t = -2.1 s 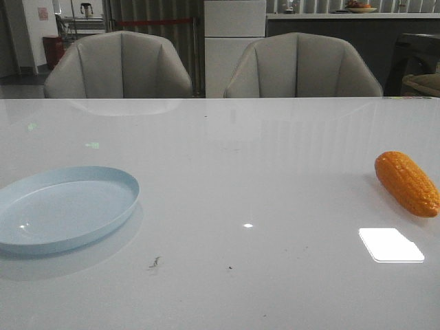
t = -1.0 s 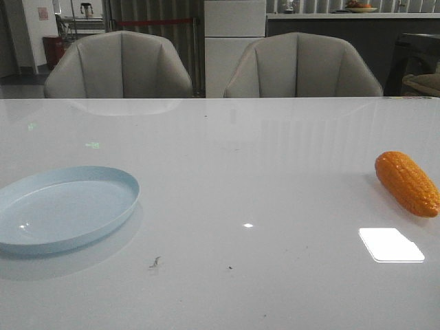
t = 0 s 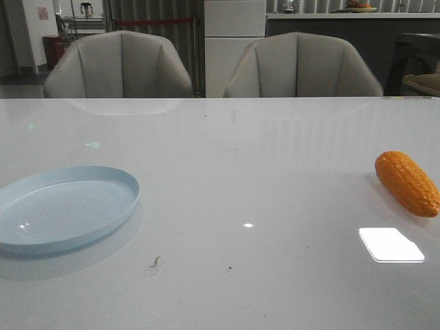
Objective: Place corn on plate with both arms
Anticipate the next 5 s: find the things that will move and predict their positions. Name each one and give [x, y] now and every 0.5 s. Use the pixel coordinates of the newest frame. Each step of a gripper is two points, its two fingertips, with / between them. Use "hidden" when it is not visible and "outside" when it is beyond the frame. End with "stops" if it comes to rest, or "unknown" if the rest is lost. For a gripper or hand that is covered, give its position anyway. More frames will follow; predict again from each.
light blue plate: [60, 209] [60, 209] [60, 209] [60, 209] [60, 209] [60, 209] [60, 209] [61, 209] [66, 210] [68, 214] [100, 157]
robot's left gripper: outside outside outside outside outside outside/[24, 188] outside/[17, 208] outside/[13, 216] outside/[2, 217] outside [26, 148]/[35, 147]

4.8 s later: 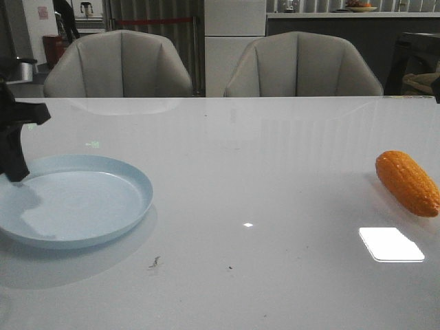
light blue plate: [71, 201] [133, 104] [182, 153] [230, 205] stops
robot's left gripper: [1, 189]/[10, 189] [68, 100]/[75, 97] [165, 99]/[172, 97] [170, 186]/[177, 185] [169, 169]/[190, 167] [149, 136]/[180, 132] outside outside outside stops
robot's right gripper: outside outside outside outside outside outside outside outside [416, 143]/outside [386, 176]/[428, 181] [381, 190]/[417, 194]

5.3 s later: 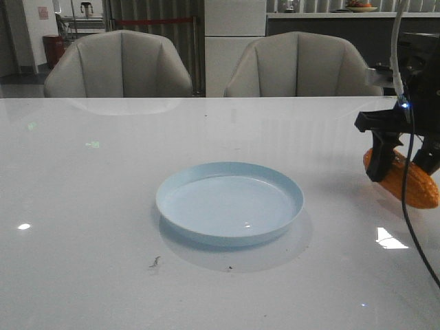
orange corn cob: [401, 178] [326, 67] [237, 112] [239, 166] [240, 183] [241, 188] stops
robot's right gripper: [380, 183]/[415, 187] [295, 65]/[323, 67] [210, 116]/[239, 116] [211, 184]/[239, 181] [207, 185]/[243, 180] [230, 41]/[268, 45] outside outside outside stops

